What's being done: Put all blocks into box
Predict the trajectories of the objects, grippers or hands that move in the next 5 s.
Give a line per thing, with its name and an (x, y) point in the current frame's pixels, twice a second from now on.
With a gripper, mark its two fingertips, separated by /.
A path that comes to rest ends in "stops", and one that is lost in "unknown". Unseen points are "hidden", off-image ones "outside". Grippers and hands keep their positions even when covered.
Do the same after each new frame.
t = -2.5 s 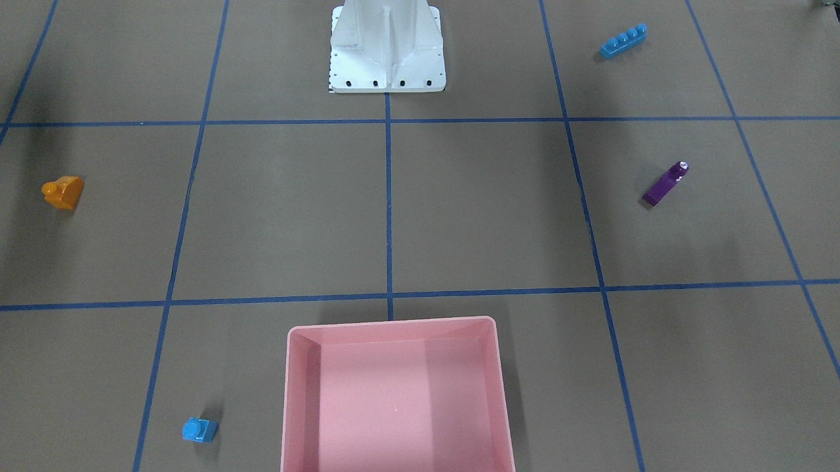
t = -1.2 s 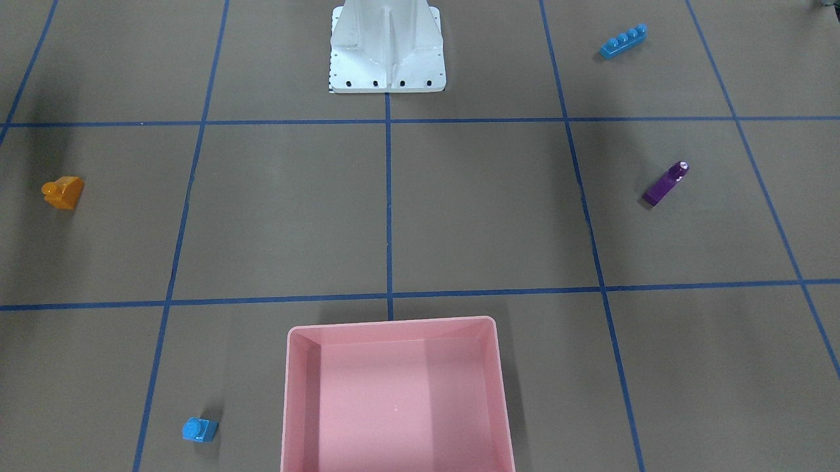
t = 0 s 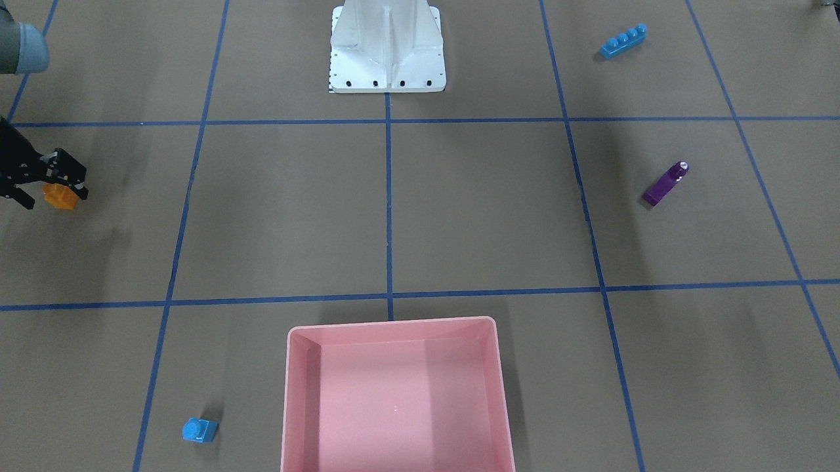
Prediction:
orange block: (63, 193) (63, 193) (66, 196) (101, 224) (137, 251) (176, 278) (249, 326) (323, 374) (357, 390) (368, 388) (371, 387)
robot's left gripper: outside outside outside outside outside outside outside outside (837, 221)/(788, 199) (750, 211)/(702, 190) (712, 192)/(670, 170)
robot's right gripper: (81, 196)/(32, 204) (69, 193)/(22, 199) (80, 200)/(47, 203) (86, 203)/(69, 205) (133, 250)/(114, 253) (247, 329)/(224, 329) (330, 395)/(306, 393) (356, 403)/(333, 402) (378, 395)/(325, 394) (356, 360)/(290, 362) (281, 309)/(213, 314)

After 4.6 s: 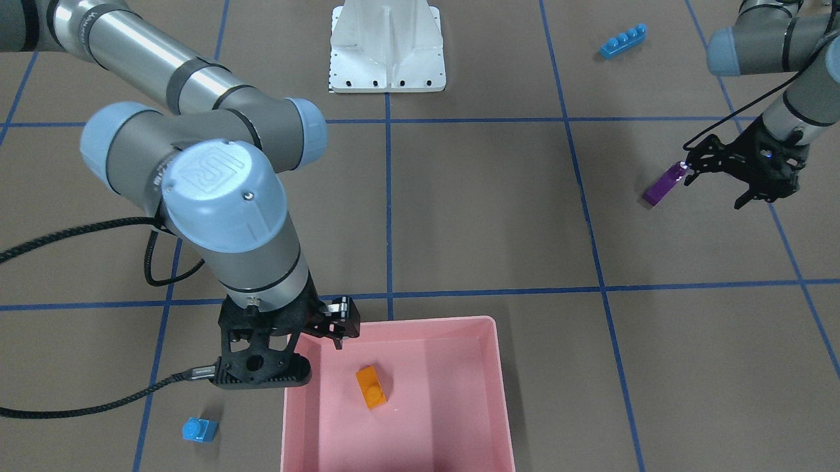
purple block: (665, 184) (665, 184) (664, 184) (663, 184) (662, 185) (624, 233) (575, 285) (519, 336) (462, 387) (448, 397) (445, 396)
robot's left gripper: (734, 205)/(688, 184) (707, 189)/(667, 168) (692, 187)/(657, 166) (675, 183)/(661, 175) (663, 185)/(647, 180) (628, 217)/(612, 216) (576, 280)/(556, 283) (511, 369)/(490, 376) (466, 374)/(445, 381) (460, 356)/(405, 367) (501, 349)/(444, 351)
robot's right gripper: (337, 344)/(270, 347) (260, 295)/(191, 300) (233, 274)/(163, 280) (229, 277)/(160, 282) (221, 283)/(153, 290) (205, 287)/(137, 295) (183, 321)/(116, 331) (152, 359)/(87, 371) (116, 341)/(53, 352) (142, 381)/(76, 391) (199, 421)/(138, 426)

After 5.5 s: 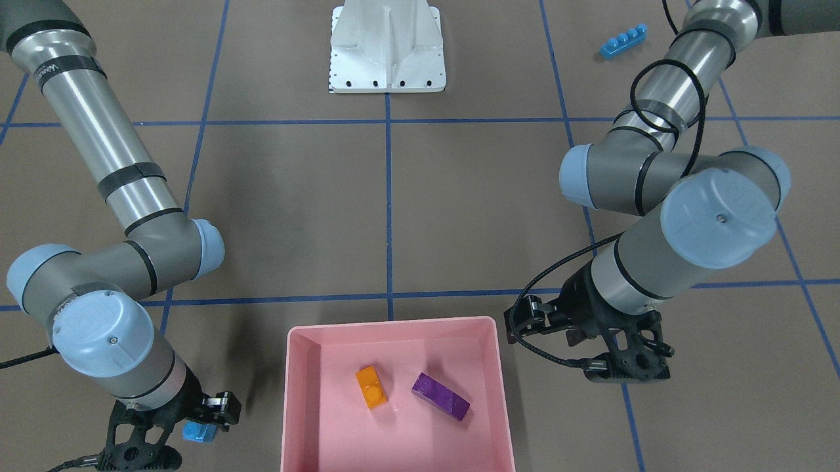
small blue block: (199, 430) (202, 432) (223, 431) (279, 425) (334, 420) (351, 411) (347, 399) stops
robot's left gripper: (565, 340)/(511, 337) (570, 339)/(515, 336) (572, 339)/(518, 336) (571, 338)/(517, 335) (571, 338)/(517, 334) (598, 293)/(548, 285) (624, 180)/(581, 167) (618, 103)/(578, 89) (628, 72)/(592, 57) (629, 51)/(597, 34) (628, 44)/(598, 26)
robot's right gripper: (225, 427)/(172, 428) (223, 426)/(186, 426) (210, 442)/(188, 442) outside/(223, 469) (364, 422)/(338, 417) (367, 417)/(302, 409) (343, 402)/(275, 396) (329, 394)/(263, 388) (321, 387)/(256, 382) (329, 379)/(265, 375) (333, 377)/(270, 373)

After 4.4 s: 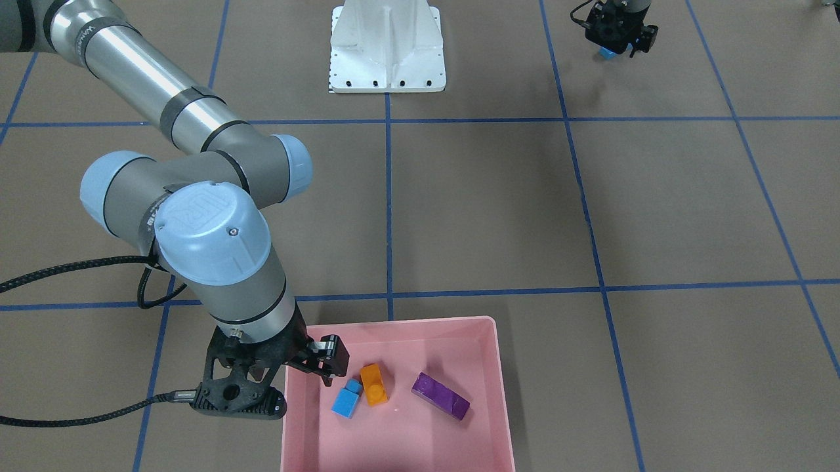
long blue block: (623, 41) (622, 41) (621, 42) (618, 45) (615, 49) (593, 67) (545, 102) (518, 177) (518, 299) (513, 392) (494, 401)
robot's left gripper: (631, 55)/(598, 38) (627, 44)/(597, 26) (635, 49)/(606, 31) (634, 50)/(609, 35) (623, 53)/(612, 47) (598, 69)/(585, 63) (538, 101)/(523, 96) (516, 166)/(499, 160) (512, 299)/(490, 298) (532, 398)/(510, 404) (523, 391)/(476, 399)
robot's right gripper: (327, 381)/(263, 376) (332, 377)/(269, 373) (333, 376)/(271, 372) (334, 375)/(271, 372) (334, 376)/(271, 373) (333, 378)/(270, 374) (328, 378)/(265, 375) (316, 378)/(253, 377) (307, 381)/(243, 380) (293, 382)/(228, 382) (250, 377)/(183, 378)

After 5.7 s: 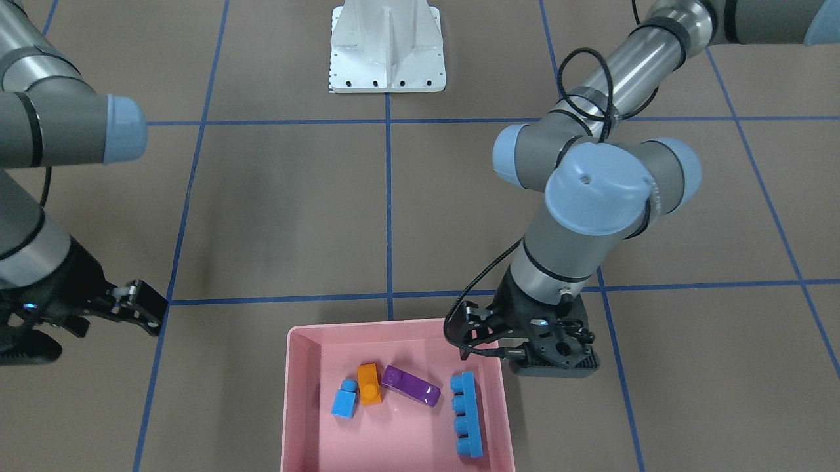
robot's left gripper: (564, 341)/(507, 332) (710, 311)/(658, 289) (804, 292)/(753, 266) (818, 281)/(768, 255) (817, 275)/(768, 250) (816, 271)/(766, 245) (812, 269)/(763, 241) (807, 260)/(758, 234) outside/(793, 218) outside outside
robot's right gripper: (112, 286)/(42, 290) outside outside outside outside outside outside outside outside outside outside

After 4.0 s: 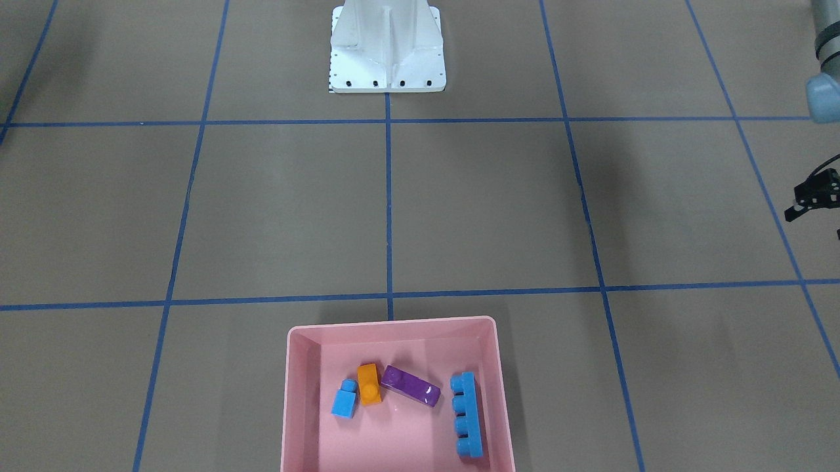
green block: hidden hidden (33, 285) (85, 309) (180, 354) (275, 399) (324, 426) (333, 438) stops
robot's left gripper: (835, 237)/(787, 219) outside/(839, 201) outside outside outside outside outside outside outside outside outside
robot's right gripper: outside outside outside (115, 332)/(92, 333) (249, 387)/(225, 385) (329, 409)/(306, 408) (345, 413)/(289, 409) (329, 422)/(265, 419) (205, 410)/(133, 413) (87, 321)/(15, 327) (11, 274)/outside

